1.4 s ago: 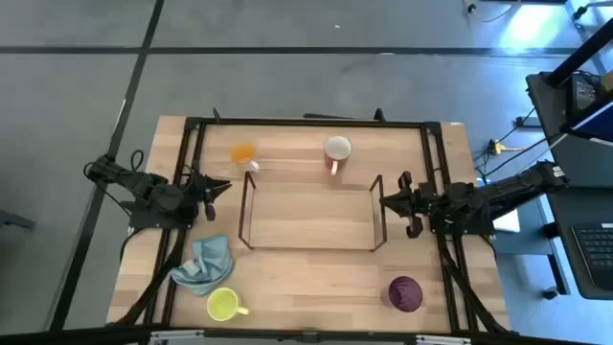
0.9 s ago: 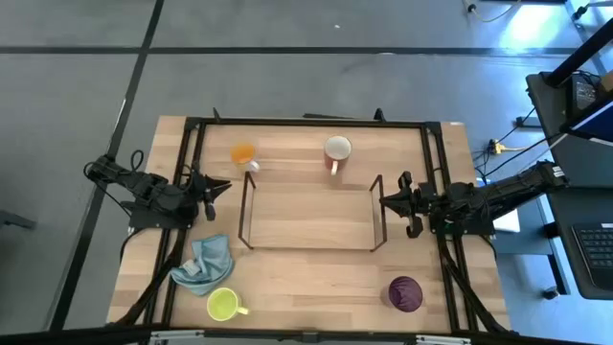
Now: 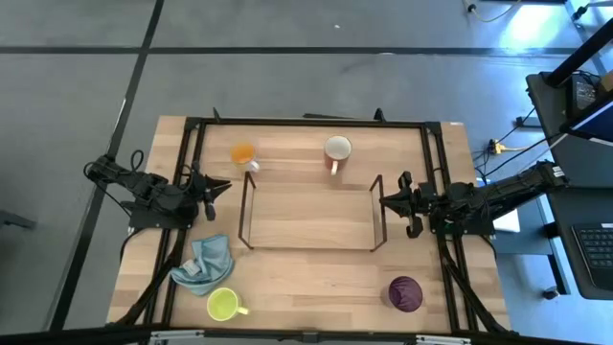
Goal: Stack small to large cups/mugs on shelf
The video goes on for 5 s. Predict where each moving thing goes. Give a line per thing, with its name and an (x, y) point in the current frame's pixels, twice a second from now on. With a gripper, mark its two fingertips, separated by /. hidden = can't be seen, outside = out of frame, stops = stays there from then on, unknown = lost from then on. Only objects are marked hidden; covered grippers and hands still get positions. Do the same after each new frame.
robot's left gripper: (231, 183)/(232, 185) (231, 183)/(232, 185) (231, 183)/(232, 185) (231, 183)/(232, 185) (231, 183)/(232, 185) (231, 183)/(232, 185) (231, 183)/(232, 185) (231, 179)/(232, 182) (229, 169)/(230, 171) (222, 158)/(222, 159) (199, 144)/(198, 145)

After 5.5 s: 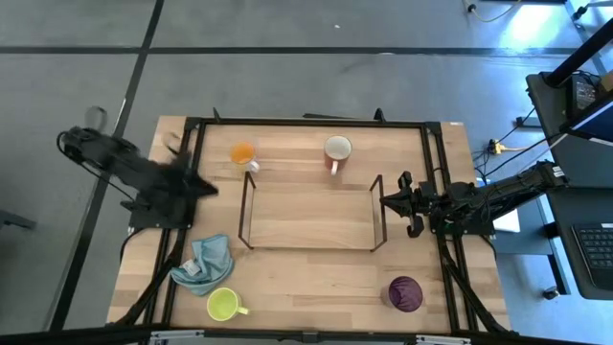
robot's left gripper: (219, 194)/(219, 197) (215, 253)/(214, 256) (216, 282)/(216, 287) (212, 287)/(214, 296) (202, 293)/(210, 297) (206, 291)/(214, 295) (209, 295)/(216, 299) (211, 293)/(217, 297) (220, 291)/(220, 291) (233, 285)/(232, 286) (238, 283)/(237, 286)

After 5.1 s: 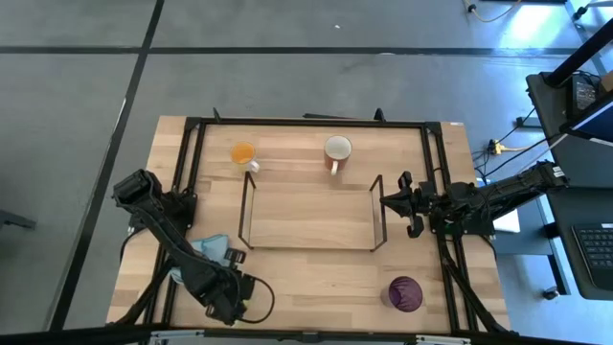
lime green mug: (232, 294) (231, 291) (230, 291) (230, 291) (230, 291) (230, 292) (231, 292) (232, 293) (234, 290) (244, 261) (259, 211)
robot's left gripper: (237, 283)/(236, 286) (235, 277)/(234, 281) (211, 280)/(214, 282) (218, 293)/(221, 294) (211, 287)/(215, 288) (214, 288)/(218, 288) (219, 285)/(223, 286) (223, 285)/(224, 286) (224, 284)/(224, 284) (227, 251)/(227, 251) (246, 198)/(246, 198)

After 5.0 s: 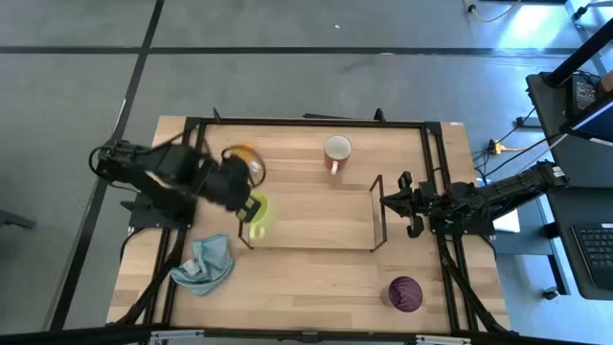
lime green mug: (259, 211) (269, 206) (266, 210) (263, 212) (265, 212) (267, 213) (269, 214) stops
robot's left gripper: (246, 198)/(246, 198) (262, 188)/(262, 188) (264, 195)/(264, 195) (260, 198)/(260, 198) (256, 198)/(257, 198) (257, 198)/(258, 199) (259, 200)/(262, 202) (262, 198)/(265, 201) (275, 193)/(275, 194) (297, 183)/(297, 183) (297, 194)/(297, 194)

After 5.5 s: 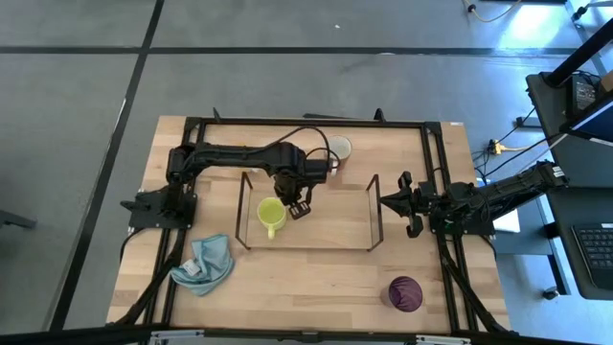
robot's left gripper: (288, 202)/(288, 202) (284, 207)/(284, 207) (280, 210)/(280, 210) (280, 210)/(280, 210) (290, 199)/(291, 200) (282, 141)/(283, 142) (246, 123)/(248, 124) (240, 120)/(242, 122) (235, 147)/(237, 148) (228, 147)/(230, 148) (225, 142)/(227, 144)

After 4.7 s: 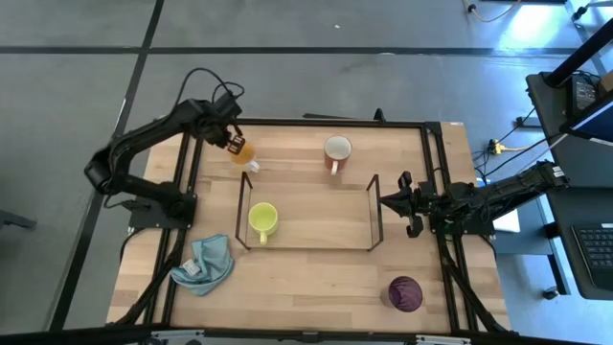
white mug with orange interior: (244, 156) (244, 156) (244, 156) (244, 156) (244, 156) (246, 157) (251, 157) (261, 160) (275, 166) (289, 172) (295, 196)
robot's left gripper: (222, 140)/(224, 141) (223, 141)/(228, 143) (229, 143)/(236, 146) (227, 150)/(234, 154) (233, 148)/(239, 151) (238, 150)/(242, 152) (247, 149)/(248, 149) (251, 146)/(252, 147) (268, 128)/(268, 129) (287, 158)/(287, 159) (294, 182)/(294, 183)

